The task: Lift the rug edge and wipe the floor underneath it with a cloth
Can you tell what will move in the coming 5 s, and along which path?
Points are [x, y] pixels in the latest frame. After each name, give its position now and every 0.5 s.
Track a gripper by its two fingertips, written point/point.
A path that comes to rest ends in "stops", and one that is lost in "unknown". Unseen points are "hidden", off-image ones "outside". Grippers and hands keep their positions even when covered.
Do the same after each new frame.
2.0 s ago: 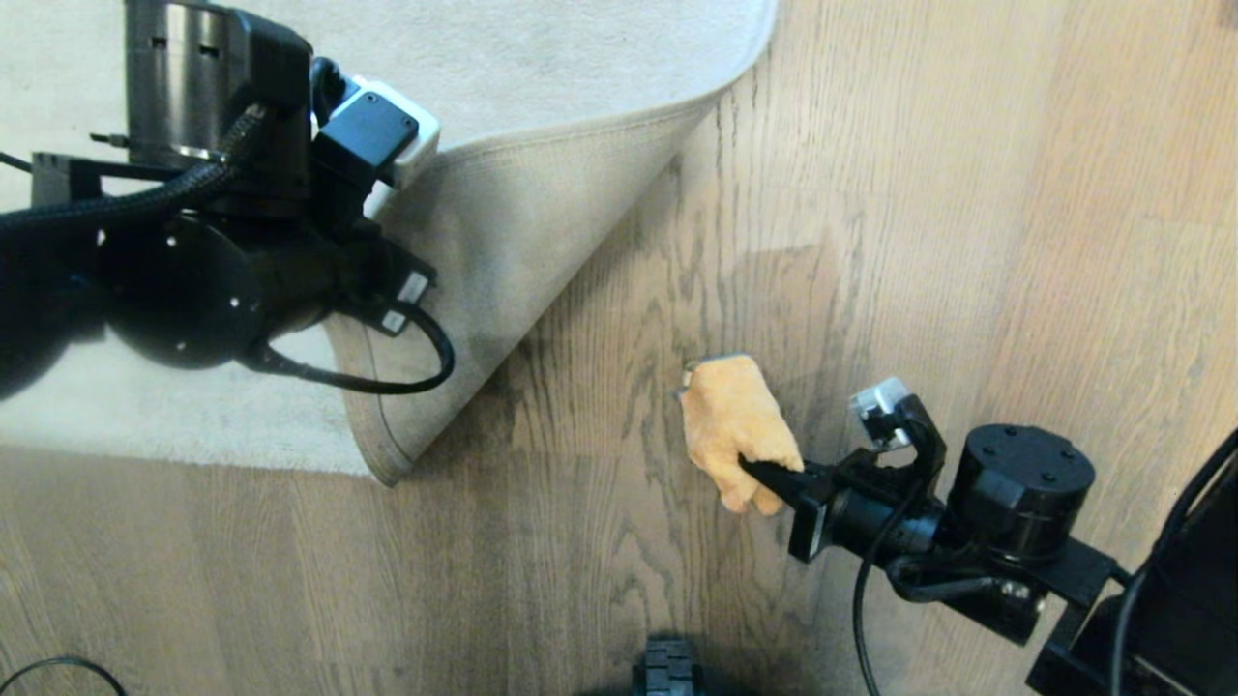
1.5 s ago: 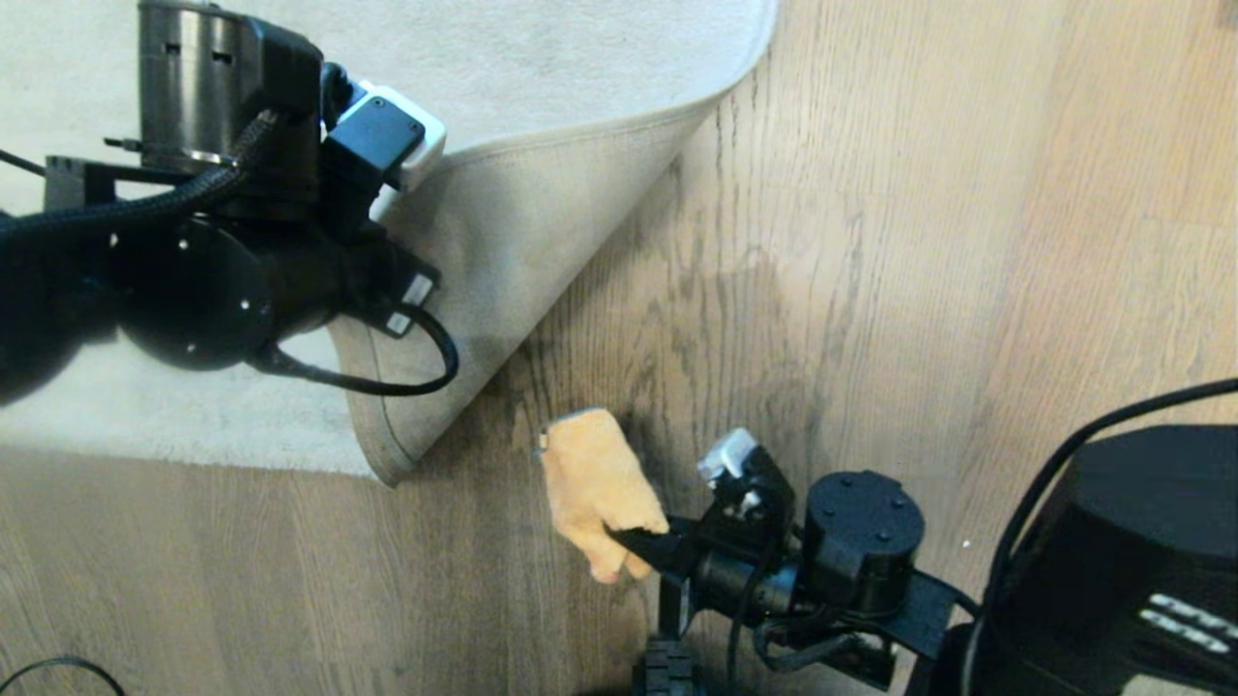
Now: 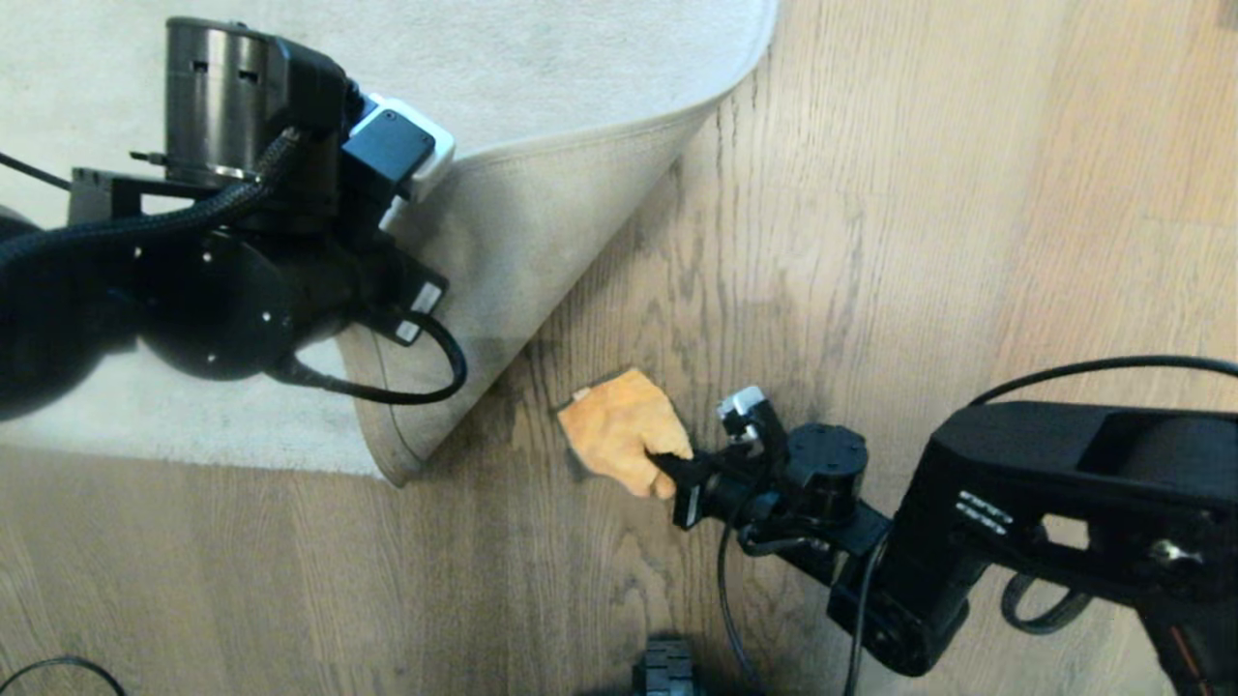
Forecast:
orange cloth: [627, 433] [722, 399] [833, 378] [966, 375] [1083, 385] [1146, 437] [1167, 517] [1189, 597] [1199, 634] stops
robot's left gripper: [400, 261]/[409, 266] [400, 263]/[409, 268] [396, 272]/[405, 277] [395, 277]/[405, 282] [398, 279]/[407, 284] [400, 282]/[409, 287] [400, 284]/[409, 289] [406, 284]/[415, 289] [412, 284]/[421, 289] stops
robot's right gripper: [656, 441]/[660, 439] [764, 405]/[768, 403] [824, 390]/[829, 389] [949, 379]/[955, 378] [1114, 403]/[1121, 403] [1192, 485]/[1199, 484] [1236, 688]/outside outside outside stops

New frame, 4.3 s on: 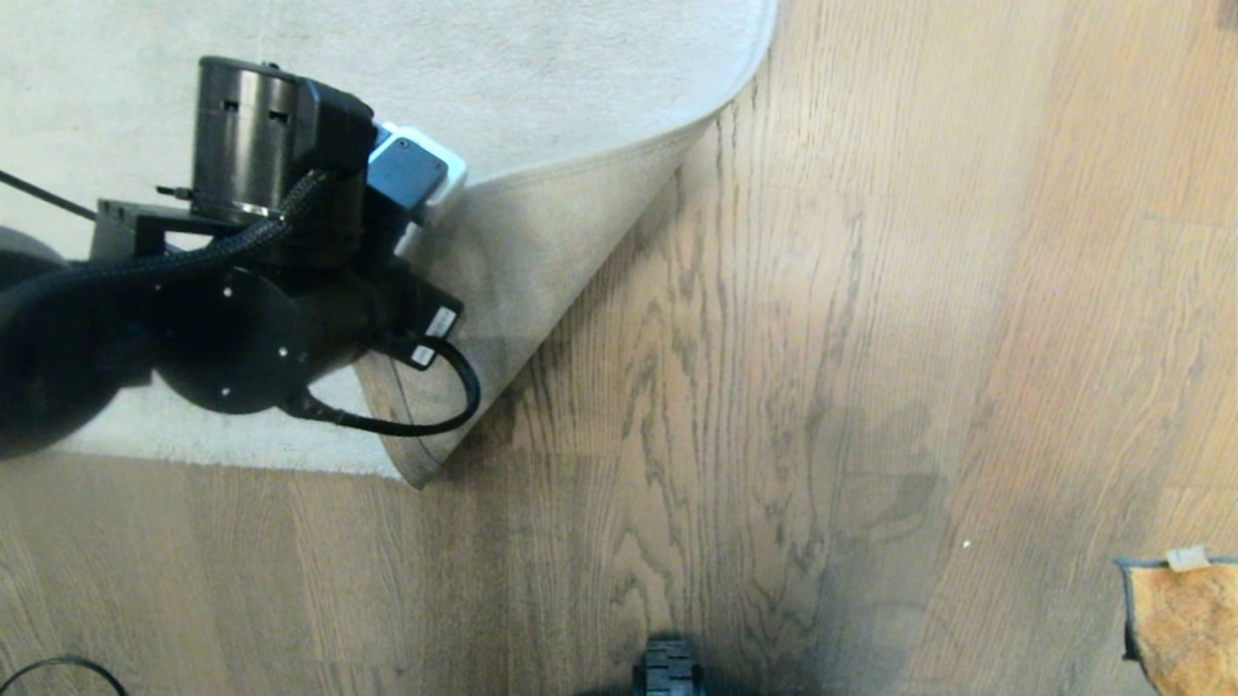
light grey rug: [346, 205] [343, 203] [339, 201] [334, 198] [328, 195] [327, 194] [330, 198] [338, 205] [346, 213] [365, 232] [371, 238]
robot's left gripper: [414, 284]/[423, 289] [417, 282]/[427, 286] [407, 272]/[416, 277] [379, 217]/[390, 221] [367, 196]/[379, 200] [365, 195]/[378, 199] [344, 195]/[399, 211] [323, 197]/[440, 226] [326, 186]/[474, 198] [322, 190]/[478, 202] [392, 220]/[464, 228]

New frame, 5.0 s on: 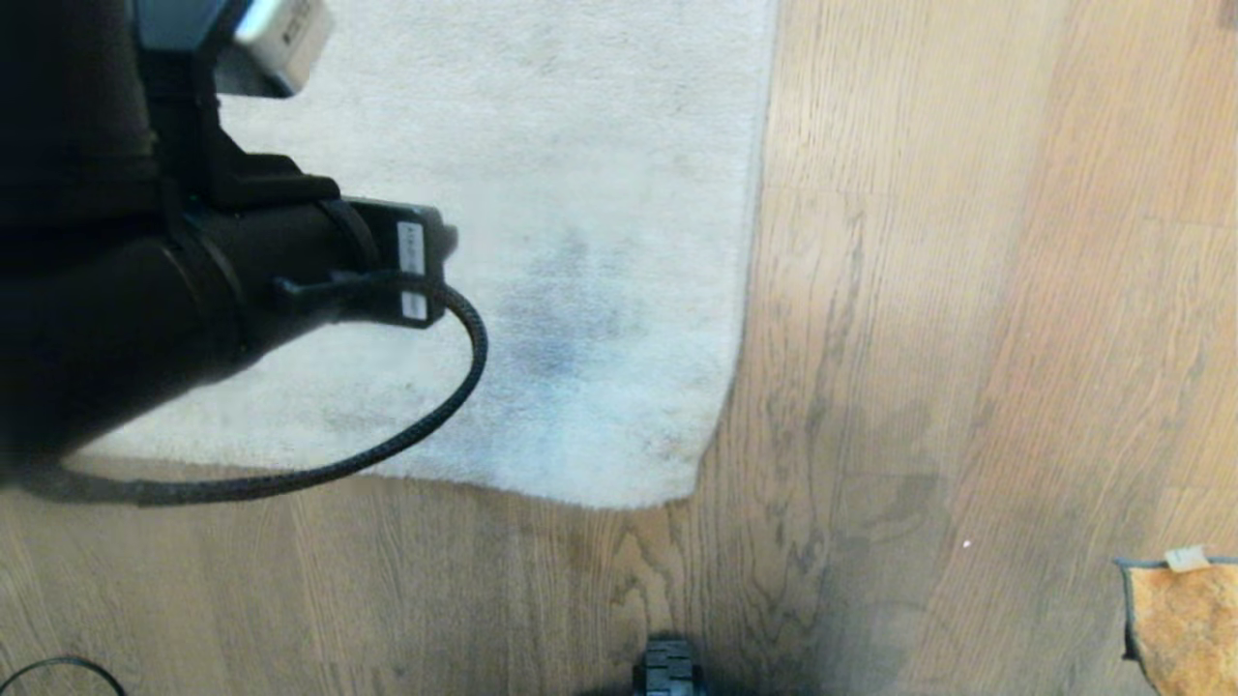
robot's left gripper: [392, 220]/[464, 228] [480, 271]/[483, 271] [548, 303]/[551, 303] [621, 363]/[624, 364] [641, 448]/[644, 449] [655, 494]/[657, 496] [627, 503]/[629, 504] [619, 497]/[622, 498] [647, 471]/[649, 471] [647, 471]/[649, 471] [649, 442]/[651, 442]

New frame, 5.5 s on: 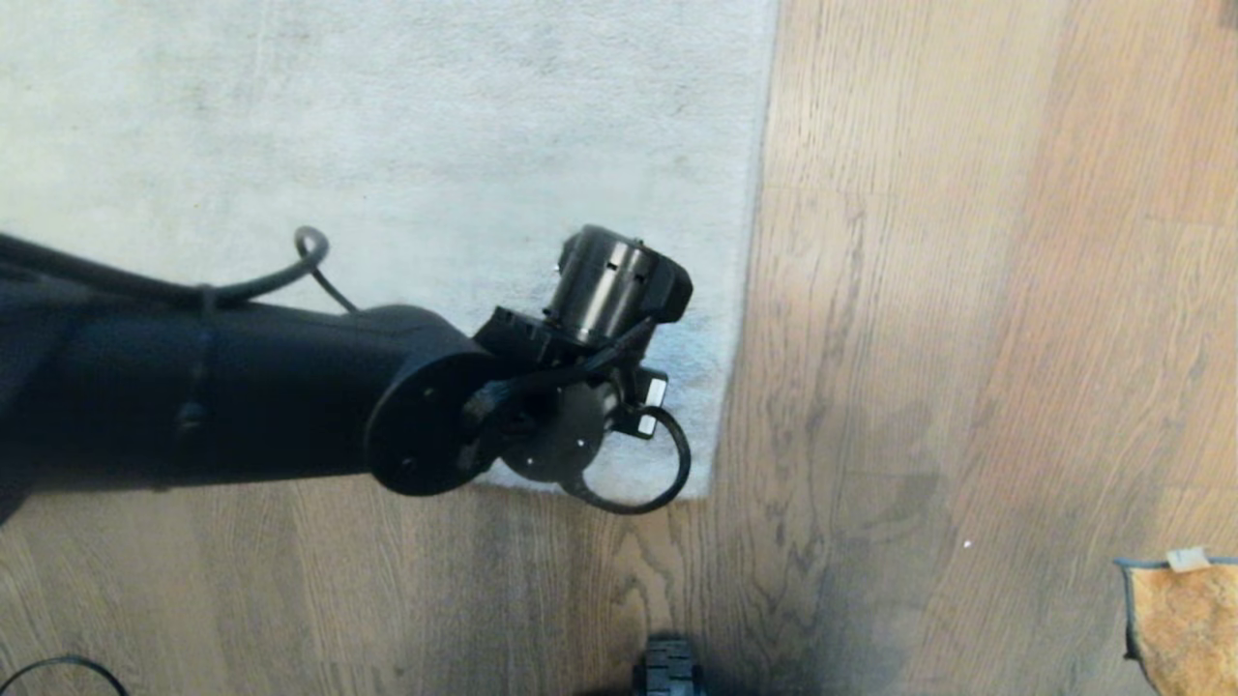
robot's left gripper: [620, 376]/[622, 377] [518, 398]/[521, 398] [286, 440]/[289, 440] [155, 583]/[158, 584] outside outside stops

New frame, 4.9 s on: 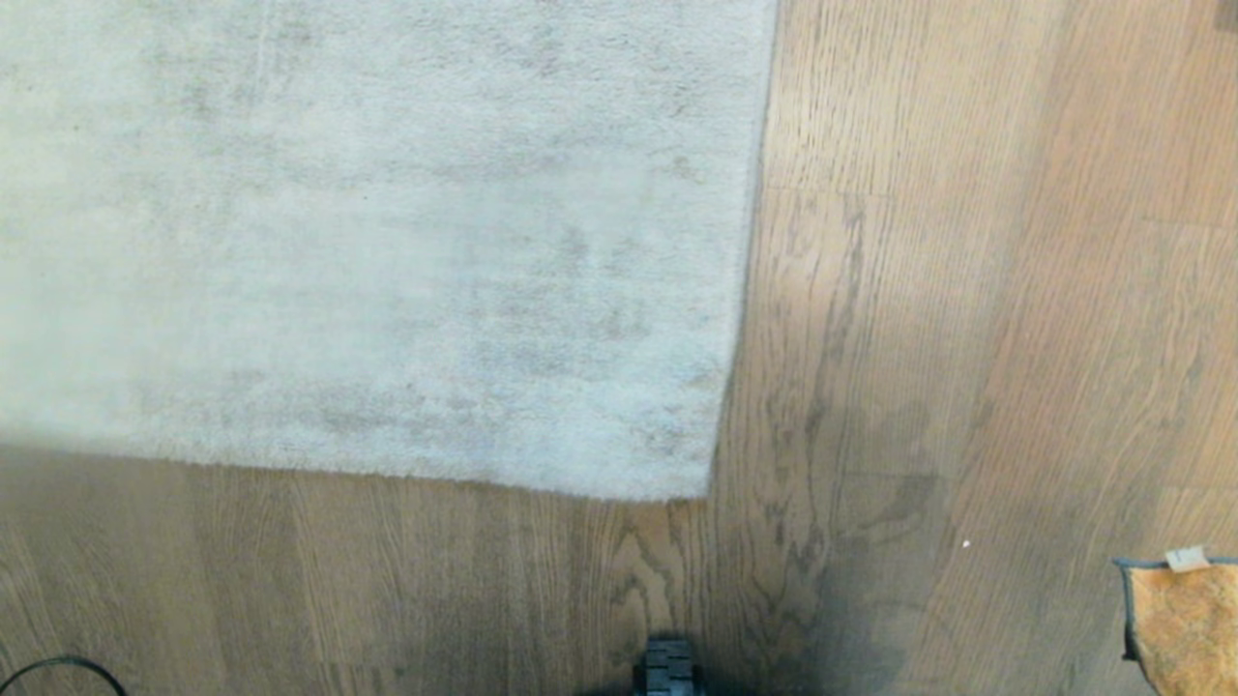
orange cloth: [1199, 634] [1197, 634] [1195, 634] [1195, 634] [1198, 634] [1199, 634] [1197, 634] [1199, 636] [1198, 633] [1203, 611] [1207, 518]
light grey rug: [371, 238] [371, 238] [370, 238] [360, 238] [314, 238] [267, 239] [242, 240] stops

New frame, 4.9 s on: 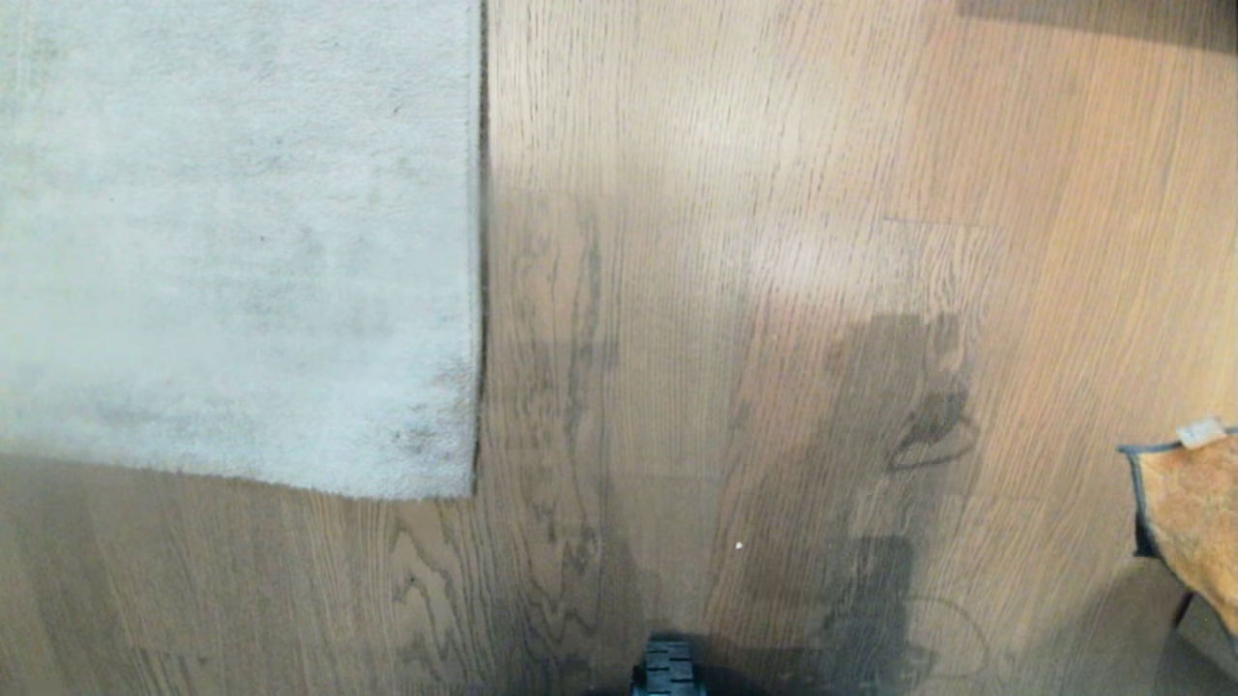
orange cloth: [1209, 536] [1191, 401] [1174, 291] [1179, 243] [1176, 244] [1172, 254] stops
robot's right gripper: outside outside [1216, 321]/[1225, 322] [1221, 265]/[1229, 266] [1224, 271]/[1232, 272] [1200, 276]/[1208, 277] [1201, 288]/[1209, 289] [1182, 286]/outside [1176, 263]/outside [1193, 256]/outside [1212, 286]/outside

